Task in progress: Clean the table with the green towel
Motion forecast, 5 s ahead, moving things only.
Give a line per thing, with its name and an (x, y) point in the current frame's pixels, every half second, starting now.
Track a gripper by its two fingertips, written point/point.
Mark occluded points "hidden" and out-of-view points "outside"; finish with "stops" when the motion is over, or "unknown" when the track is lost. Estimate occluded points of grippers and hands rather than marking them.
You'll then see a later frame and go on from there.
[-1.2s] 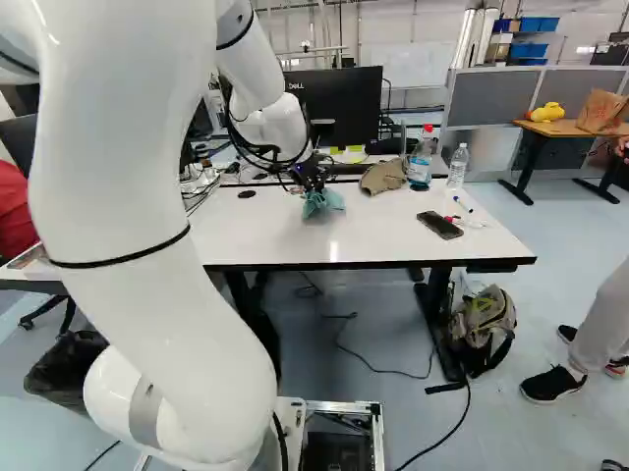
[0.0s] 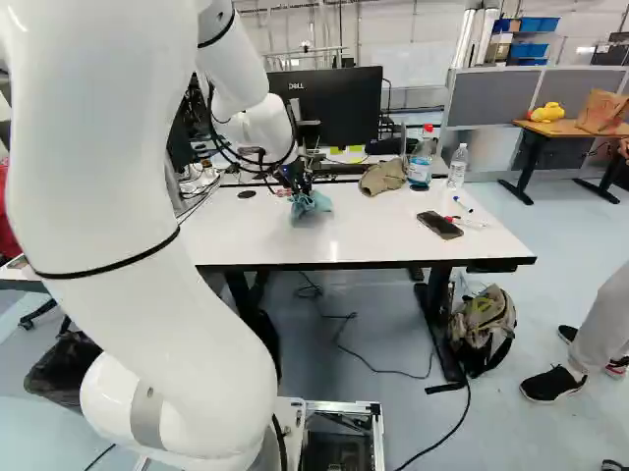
green towel: (310, 204) (305, 192) (294, 183) (283, 180) (270, 178) (256, 178) (248, 185) (249, 197) (252, 204) stops
robot's right gripper: (306, 200)/(311, 200) (302, 187)/(307, 187) (290, 177)/(295, 176) (278, 174)/(283, 174) (266, 173)/(271, 172) (255, 171)/(260, 171) (245, 170)/(251, 170) (231, 170)/(263, 166) (233, 170)/(267, 166) (241, 172)/(276, 168) (241, 177)/(279, 173)

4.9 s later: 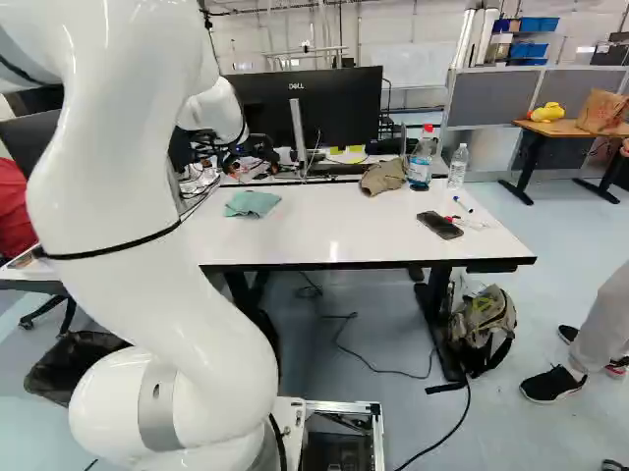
robot's right gripper: (241, 176)/(278, 172) (241, 182)/(280, 178) (235, 188)/(276, 184) (230, 193)/(273, 188) (231, 194)/(274, 189) (236, 197)/(278, 192) (243, 202)/(285, 198) (253, 208)/(294, 206) (261, 216)/(303, 214) (265, 221)/(308, 220) (268, 224)/(311, 224)

